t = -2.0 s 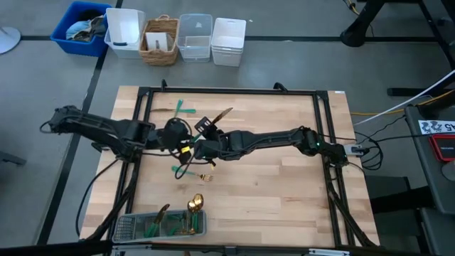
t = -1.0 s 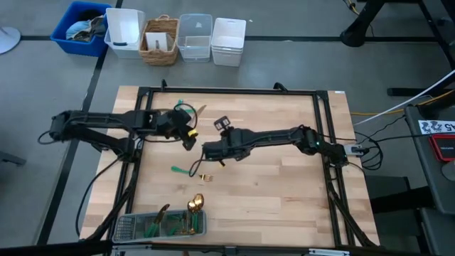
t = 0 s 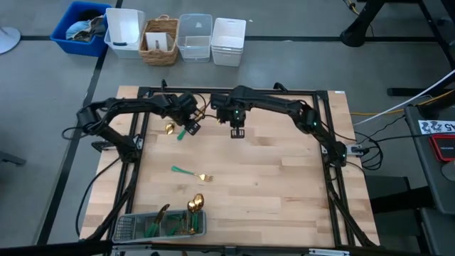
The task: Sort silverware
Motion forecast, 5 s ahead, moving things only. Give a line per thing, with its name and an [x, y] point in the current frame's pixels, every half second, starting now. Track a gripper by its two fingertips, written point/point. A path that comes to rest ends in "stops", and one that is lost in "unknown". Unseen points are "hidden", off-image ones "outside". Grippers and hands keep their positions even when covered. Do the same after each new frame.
gold knife with green handle: [193, 122] [193, 123] [193, 123] [195, 125] [199, 133] [204, 141] [205, 141] [204, 140] [203, 139] stops
robot's left gripper: [190, 123]/[194, 127] [188, 123]/[191, 127] [190, 124]/[191, 125] [190, 128]/[191, 128] [195, 135]/[196, 135] [201, 138]/[201, 138] [204, 142]/[204, 143] [204, 138]/[204, 143] [199, 137]/[200, 141] [199, 136]/[200, 141] [197, 141]/[198, 143]
robot's right gripper: [237, 126]/[237, 124] [238, 139]/[238, 137] [238, 144]/[238, 142] [237, 144]/[237, 142] [237, 145]/[237, 144] [240, 144]/[239, 143] [249, 147]/[249, 146] [246, 146]/[246, 145] [230, 139]/[229, 138] [218, 135]/[218, 134] [218, 132]/[217, 131]

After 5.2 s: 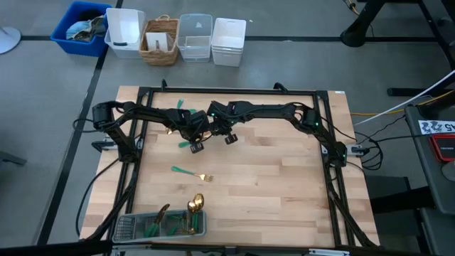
gold knife with green handle: [200, 138] [201, 140] [203, 151] [205, 154] [206, 157] [208, 160] [211, 157] [209, 152] [201, 153] [193, 168] [183, 189]
robot's left gripper: [197, 142]/[197, 143] [198, 145]/[198, 145] [199, 153]/[200, 154] [200, 157]/[200, 158] [201, 159]/[201, 160] [206, 161]/[206, 162] [216, 158]/[215, 159] [210, 153]/[209, 154] [198, 155]/[197, 156] [191, 170]/[190, 171] [180, 190]/[179, 191]
robot's right gripper: [218, 130]/[217, 128] [220, 139]/[218, 133] [233, 144]/[231, 138] [246, 145]/[244, 140] [254, 149]/[252, 144] [258, 127]/[257, 121] [259, 124]/[257, 119] [261, 122]/[259, 116] [261, 124]/[259, 119] [252, 133]/[249, 128] [244, 162]/[240, 156]

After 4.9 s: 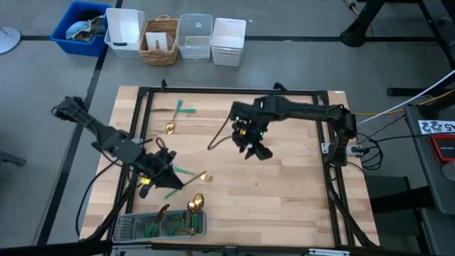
gold knife with green handle: [186, 185] [172, 204] [165, 220] [158, 226] [159, 228] [159, 224] stops
robot's left gripper: [183, 186]/[182, 188] [171, 204]/[170, 206] [168, 219]/[168, 221] [160, 228]/[159, 229] [158, 230]/[157, 232] [159, 227]/[156, 234] [154, 224]/[152, 229] [157, 165]/[157, 170] [163, 117]/[164, 119] [176, 111]/[178, 113] [182, 114]/[185, 115]
robot's right gripper: [245, 158]/[241, 152] [238, 168]/[235, 161] [238, 176]/[235, 168] [237, 178]/[233, 171] [236, 178]/[233, 170] [233, 178]/[229, 170] [232, 175]/[229, 167] [240, 161]/[237, 153] [246, 135]/[243, 128] [247, 116]/[245, 110] [242, 123]/[240, 118]

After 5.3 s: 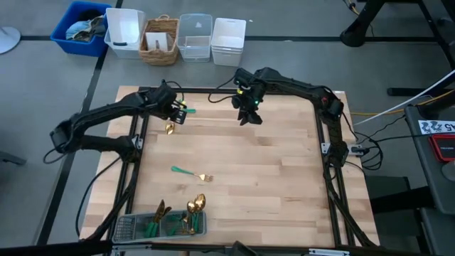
gold spoon with green handle: [174, 117] [174, 117] [174, 117] [175, 118] [177, 119] [182, 124] [188, 129] [190, 133] [193, 136] [194, 140] [195, 140]
robot's left gripper: [176, 114]/[179, 115] [173, 118]/[176, 119] [174, 116]/[177, 117] [173, 119]/[176, 120] [175, 120]/[175, 120] [183, 127]/[184, 127] [187, 133]/[187, 133] [188, 133]/[188, 133] [193, 139]/[193, 139] [196, 144]/[196, 144] [197, 145]/[197, 145]
robot's right gripper: [241, 125]/[239, 120] [239, 124]/[236, 120] [237, 124]/[235, 119] [237, 124]/[235, 119] [237, 124]/[235, 119] [237, 130]/[233, 125] [222, 137]/[218, 132] [204, 133]/[202, 126] [205, 131]/[203, 125] [206, 135]/[204, 129] [209, 133]/[209, 132]

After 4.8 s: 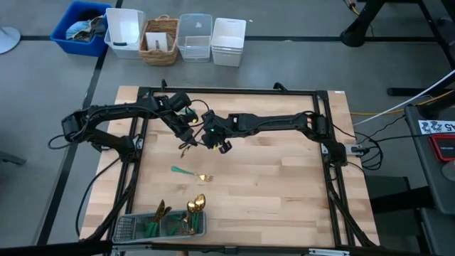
gold spoon with green handle: [195, 140] hidden hidden hidden hidden hidden [207, 132] [208, 132] hidden [213, 131] [208, 129]
robot's left gripper: [197, 145]/[197, 146] [202, 140]/[202, 141] [205, 134]/[205, 137] [207, 134]/[207, 137] [202, 136]/[202, 140] [201, 137]/[202, 141] [203, 138]/[203, 141] [205, 137]/[205, 141] [205, 138]/[205, 138] [206, 147]/[206, 147] [206, 141]/[206, 141]
robot's right gripper: [206, 133]/[206, 133] [215, 131]/[215, 131] [216, 132]/[216, 132] [216, 132]/[216, 132] [216, 132]/[216, 132] [216, 132]/[216, 132] [216, 132]/[216, 132] [216, 132]/[216, 132] [217, 132]/[217, 132] [224, 123]/[223, 121] [237, 115]/[236, 112]

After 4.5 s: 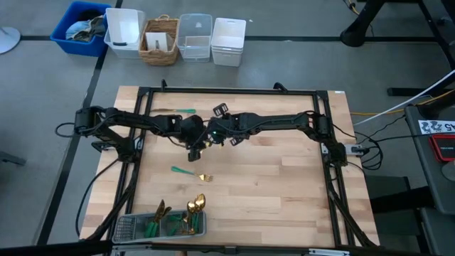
gold spoon with green handle: [213, 131] [208, 129] [209, 126] [216, 121] [224, 116] [226, 111] [228, 113] [229, 116] [230, 118] [233, 118] [236, 118]
robot's left gripper: [206, 147]/[206, 147] [206, 141]/[206, 141] [210, 133]/[210, 133] [215, 130]/[215, 130] [230, 124]/[230, 124] [235, 117]/[235, 117] [237, 119]/[237, 119] [238, 124]/[238, 124] [239, 126]/[239, 126] [238, 128]/[239, 131] [228, 134]/[228, 135]
robot's right gripper: [224, 123]/[223, 121] [237, 115]/[236, 112] [264, 110]/[264, 109] [277, 127]/[277, 126] [257, 135]/[257, 134] [254, 136]/[255, 128] [242, 136]/[242, 129] [234, 137]/[233, 130] [234, 136]/[234, 135] [234, 137]/[234, 137] [236, 130]/[236, 130]

